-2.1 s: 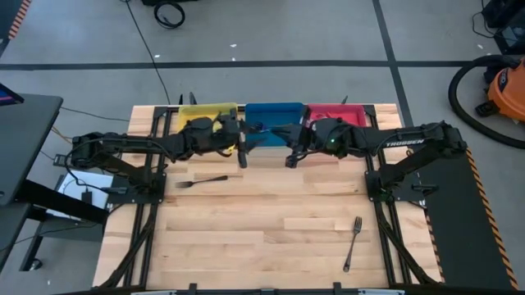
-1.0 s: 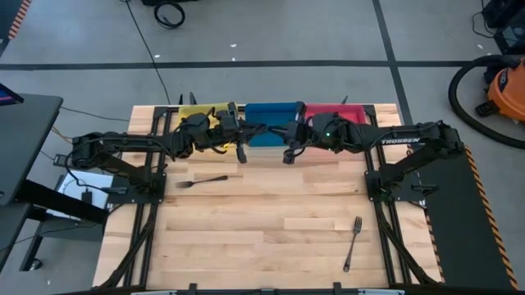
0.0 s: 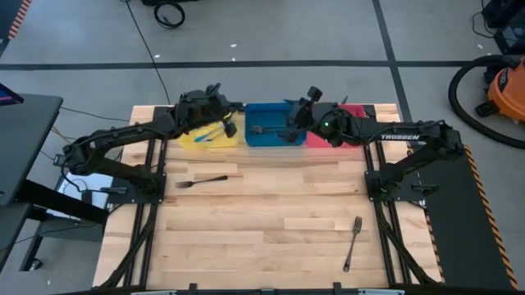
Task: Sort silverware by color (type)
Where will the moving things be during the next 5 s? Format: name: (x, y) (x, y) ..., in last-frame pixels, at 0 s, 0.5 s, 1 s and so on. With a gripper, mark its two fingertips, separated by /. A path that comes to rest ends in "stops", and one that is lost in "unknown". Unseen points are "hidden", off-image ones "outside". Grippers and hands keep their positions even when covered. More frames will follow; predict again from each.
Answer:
iridescent fork: (235, 112) (223, 125) (215, 132) (210, 134) (206, 135) hidden (206, 135) stops
black fork: (200, 181) (200, 181) (200, 181) (200, 181) (200, 181) (200, 181) (200, 181) (200, 181) (200, 181) (203, 181) (223, 167)
robot's left gripper: (243, 103)/(243, 103) (216, 112)/(216, 112) (211, 125)/(211, 125) (212, 126)/(213, 128) (214, 125)/(216, 130) (211, 157)/(212, 162) (200, 178)/(202, 183) (200, 180)/(201, 185) (204, 179)/(205, 184) (203, 182)/(204, 182) (221, 174)/(221, 174)
robot's right gripper: (280, 109)/(284, 101) (287, 96)/(292, 89) (290, 94)/(295, 87) (291, 97)/(296, 90) (291, 97)/(296, 90) (291, 97)/(296, 90) (288, 104)/(293, 97) (287, 107)/(290, 100) stops

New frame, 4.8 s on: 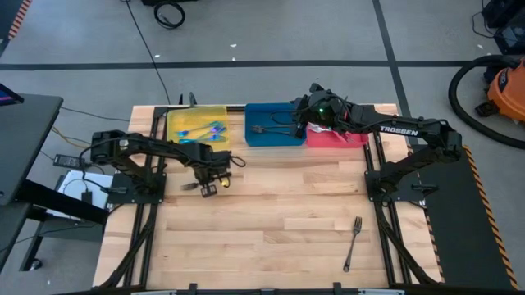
black fork: (206, 182) (242, 150) (255, 129) (265, 124) (273, 126) (277, 128) (279, 133) stops
robot's left gripper: (207, 181)/(207, 181) (246, 151)/(246, 151) (259, 123)/(259, 123) (267, 118)/(267, 118) (273, 121)/(273, 121) (273, 124)/(273, 125) (270, 128)/(270, 130) (273, 123)/(273, 125) (264, 118)/(264, 120) (251, 128)/(251, 130) (239, 137)/(239, 139)
robot's right gripper: (287, 111)/(291, 103) (287, 110)/(291, 103) (287, 110)/(291, 102) (287, 110)/(291, 102) (288, 111)/(291, 103) (289, 112)/(292, 104) (289, 112)/(292, 105) (291, 111)/(294, 103) (306, 112)/(311, 106) (318, 156)/(323, 151) (330, 192)/(336, 190)

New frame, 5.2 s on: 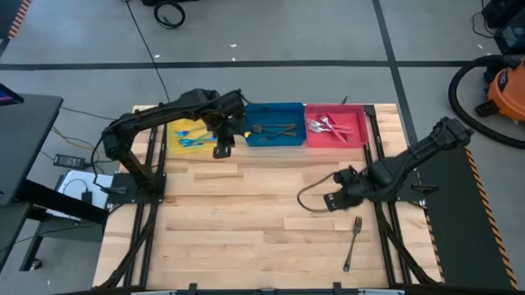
black fork: (353, 243) (353, 243) (353, 243) (353, 243) (353, 243) (353, 244) (351, 237) (337, 208) (314, 158) (300, 124) (290, 111)
robot's left gripper: (234, 144)/(234, 146) (235, 157)/(235, 159) (236, 163)/(236, 165) (239, 162)/(239, 165) (239, 162)/(239, 165) (239, 162)/(239, 164) (239, 161)/(238, 163) (234, 148)/(234, 150) (228, 131)/(228, 133) (221, 132)/(221, 133) (220, 133)/(220, 135)
robot's right gripper: (335, 205)/(342, 203) (343, 233)/(350, 232) (346, 244)/(353, 243) (353, 240)/(361, 238) (350, 240)/(358, 239) (352, 239)/(355, 239) (350, 235)/(351, 235) (337, 211)/(337, 211) (315, 156)/(315, 156) (292, 111)/(293, 111) (287, 109)/(287, 109)

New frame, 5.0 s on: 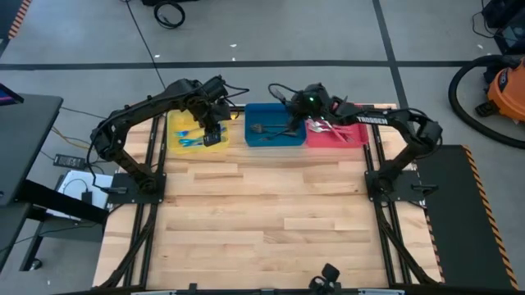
black fork: (290, 111) (285, 121) (281, 129) stops
robot's left gripper: (220, 133)/(220, 135) (219, 133)/(220, 135) (226, 127)/(227, 129) (231, 123)/(231, 125) (221, 123)/(221, 125) (196, 110)/(197, 112) (201, 135)/(202, 137) (211, 155)/(212, 157) (213, 167)/(214, 169) (213, 171)/(213, 173) (213, 172)/(213, 174)
robot's right gripper: (287, 109)/(287, 109) (280, 119)/(280, 119) (277, 129)/(277, 127) (275, 124)/(276, 120) (278, 110)/(278, 105) (302, 122)/(303, 117) (314, 144)/(314, 139) (312, 162)/(312, 157) (313, 173)/(313, 168) (314, 176)/(314, 172) (314, 177)/(314, 173)

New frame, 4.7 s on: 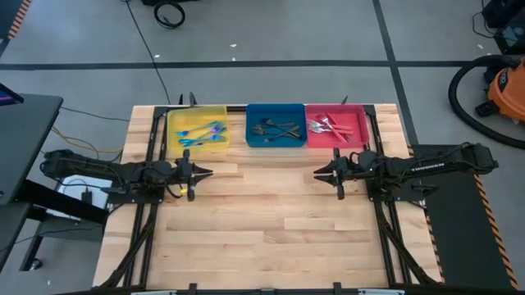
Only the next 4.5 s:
robot's left gripper: (213, 171)/(213, 173) (212, 172)/(213, 174) (212, 172)/(212, 174) (208, 165)/(208, 167) (203, 161)/(203, 163) stops
robot's right gripper: (314, 177)/(314, 173) (314, 177)/(314, 173) (314, 176)/(314, 172) (323, 167)/(322, 162) (332, 161)/(331, 157) (339, 158)/(339, 153) stops

